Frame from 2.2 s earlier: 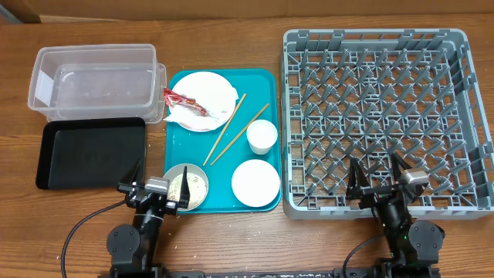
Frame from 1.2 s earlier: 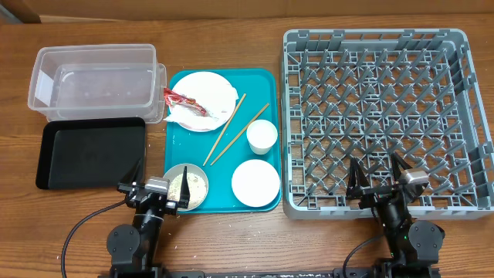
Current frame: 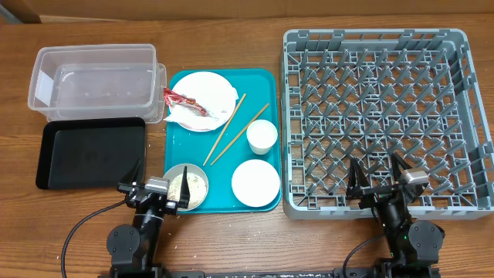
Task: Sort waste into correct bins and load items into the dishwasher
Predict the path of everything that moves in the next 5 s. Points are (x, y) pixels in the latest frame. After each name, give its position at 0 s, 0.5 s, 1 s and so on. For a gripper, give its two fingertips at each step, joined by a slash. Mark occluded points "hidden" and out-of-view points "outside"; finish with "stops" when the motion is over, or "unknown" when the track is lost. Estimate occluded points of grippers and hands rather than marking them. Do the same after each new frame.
red wrapper: (185, 102) (185, 102) (185, 102) (185, 102) (185, 102) (186, 103) (188, 104) hidden hidden (138, 64) (113, 84)
crumpled white napkin: (202, 108) (202, 108) (202, 108) (202, 108) (202, 108) (203, 108) (205, 103) (209, 91) (213, 79) (162, 65) (140, 82)
robot's left gripper: (143, 159)/(185, 167) (143, 159)/(185, 167) (146, 155)/(188, 166) (141, 146)/(188, 161) (153, 83)/(195, 102) (191, 82)/(224, 85) (186, 112)/(217, 95) (200, 111)/(204, 109) (201, 71)/(201, 71) (129, 60)/(130, 60) (111, 93)/(135, 79)
robot's right gripper: (353, 159)/(391, 153) (353, 159)/(391, 153) (352, 158)/(391, 150) (360, 156)/(404, 144) (362, 131)/(404, 127) (343, 119)/(378, 120) (341, 123)/(375, 126) (339, 125)/(372, 128) (339, 124)/(372, 128) (339, 122)/(372, 125) (339, 120)/(372, 123)

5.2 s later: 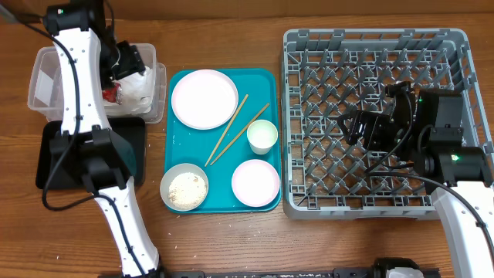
grey bowl: (184, 187) (184, 187) (184, 187) (184, 187) (184, 187) (172, 157) (119, 132) (116, 132) (109, 132) (108, 131) (138, 144)
white rice: (188, 190) (188, 190) (188, 190) (188, 190) (188, 190) (174, 162) (115, 141) (115, 157) stops
robot's left gripper: (120, 86)/(146, 74) (206, 105)/(229, 107) (198, 141)/(224, 141) (201, 181)/(217, 179) (207, 187)/(208, 187) (201, 161)/(202, 161) (121, 113)/(122, 113) (114, 121)/(114, 121) (96, 116)/(96, 116) (88, 117)/(88, 117) (132, 111)/(132, 111)

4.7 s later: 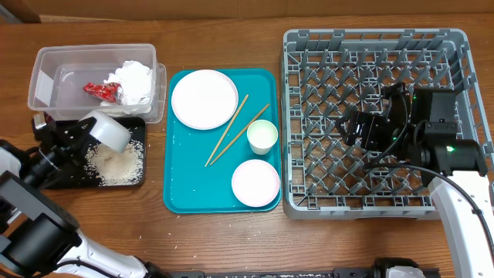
grey bowl: (109, 131) (158, 152) (183, 170) (190, 183) stops
white cup: (262, 137) (262, 137) (262, 137) (262, 137) (262, 137) (262, 137) (261, 133) (259, 123) (257, 114) (256, 106) (256, 102)
robot's left gripper: (96, 118)/(96, 118) (180, 126)/(180, 126) (203, 181)/(204, 181) (210, 171)/(226, 172) (225, 164)/(242, 167) (229, 163)/(245, 166) (243, 125)/(261, 128) (249, 139)/(252, 139) (244, 108)/(245, 108) (259, 111)/(259, 111) (260, 108)/(260, 107)
robot's right gripper: (337, 124)/(369, 128) (336, 124)/(369, 128) (336, 123)/(369, 128) (334, 125)/(366, 130) (334, 125)/(366, 130) (334, 125)/(366, 130) (334, 125)/(366, 130) (334, 125)/(366, 130) (321, 112)/(348, 113) (270, 110)/(280, 94) (263, 116)/(268, 102)

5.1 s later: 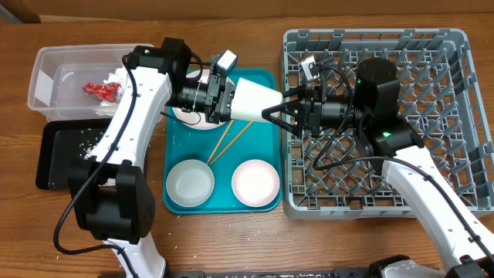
white cup: (256, 101) (286, 91) (304, 110) (315, 150) (320, 176) (317, 181) (314, 187) hidden hidden hidden hidden
robot's left gripper: (260, 107)/(260, 107) (258, 109)/(259, 105) (242, 108)/(247, 106) (208, 115)/(218, 113) (206, 116)/(216, 115) (205, 117)/(216, 115) (196, 135)/(208, 134) (194, 143)/(208, 141) (144, 122)/(157, 114) (103, 130)/(135, 105) (103, 129)/(135, 105)
robot's right gripper: (263, 114)/(268, 103) (278, 106)/(282, 98) (313, 120)/(325, 127) (314, 167)/(338, 171) (309, 178)/(333, 180) (295, 173)/(329, 175) (285, 140)/(323, 142) (281, 134)/(318, 136) (201, 160)/(232, 150) (198, 172)/(215, 168) (206, 175)/(214, 174)

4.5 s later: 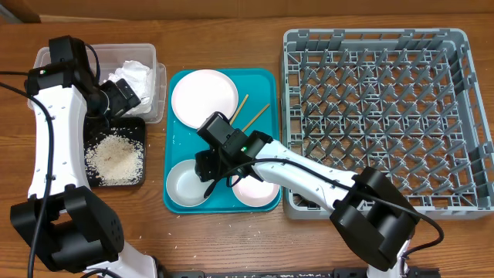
grey bowl: (190, 183) (188, 177) (186, 171) (282, 59) (331, 23) (326, 40) (318, 51) (309, 63) (302, 78) stops
robot's right gripper: (198, 172)/(215, 168) (206, 175)/(214, 174) (212, 167)/(212, 167) (326, 51)/(326, 52) (347, 38)/(347, 38) (340, 41)/(340, 41) (337, 50)/(337, 50) (290, 71)/(314, 56) (253, 130)/(284, 106) (249, 173)/(270, 157) (255, 170)/(261, 165)

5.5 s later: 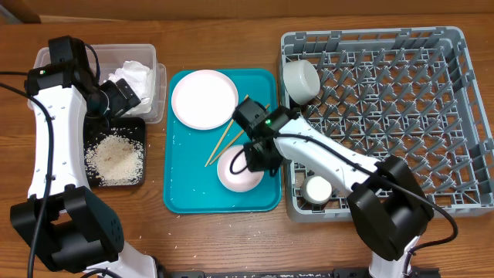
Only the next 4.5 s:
pale pink bowl: (241, 168) (278, 112) (333, 86) (332, 101) (323, 110) (312, 121) (308, 129) (305, 137) stops
robot's right gripper: (263, 164)/(263, 164) (338, 116)/(338, 116) (356, 91)/(357, 91) (350, 102)/(350, 102) (341, 108)/(341, 108) (314, 135)/(326, 130) (275, 112)/(313, 102) (213, 88)/(237, 88) (223, 106)/(241, 107) (219, 80)/(251, 76)

